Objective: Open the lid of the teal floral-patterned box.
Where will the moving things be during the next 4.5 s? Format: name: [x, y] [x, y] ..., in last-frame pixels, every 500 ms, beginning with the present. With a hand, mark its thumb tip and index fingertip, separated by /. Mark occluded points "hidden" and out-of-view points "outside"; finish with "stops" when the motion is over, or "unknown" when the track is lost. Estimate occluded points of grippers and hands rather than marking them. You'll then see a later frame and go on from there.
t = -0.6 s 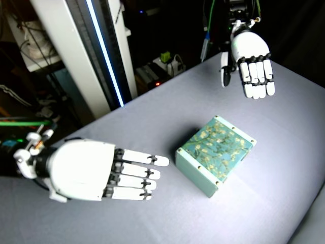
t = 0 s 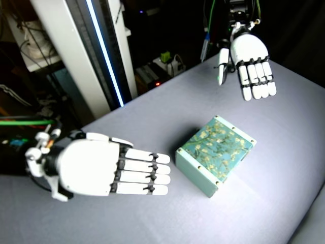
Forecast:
teal floral-patterned box: [215, 155] [215, 155] [215, 155] [216, 155] [216, 155] [220, 155] [224, 154] [226, 156] [230, 157] [231, 158]
left robot hand: [132, 146]/[169, 159] [140, 147]/[176, 161] [147, 148]/[183, 163] [148, 142]/[184, 162] [151, 142]/[187, 164] [160, 140]/[196, 164] [174, 143]/[213, 170] [191, 151]/[233, 185] [193, 155]/[236, 188] [190, 161]/[232, 192]
right robot hand: [221, 84]/[248, 100] [215, 92]/[237, 111] [210, 100]/[227, 121] [210, 102]/[228, 124] [210, 101]/[229, 124] [215, 100]/[237, 120] [226, 101]/[255, 118] [238, 107]/[278, 123] [243, 111]/[285, 126] [247, 109]/[289, 124]

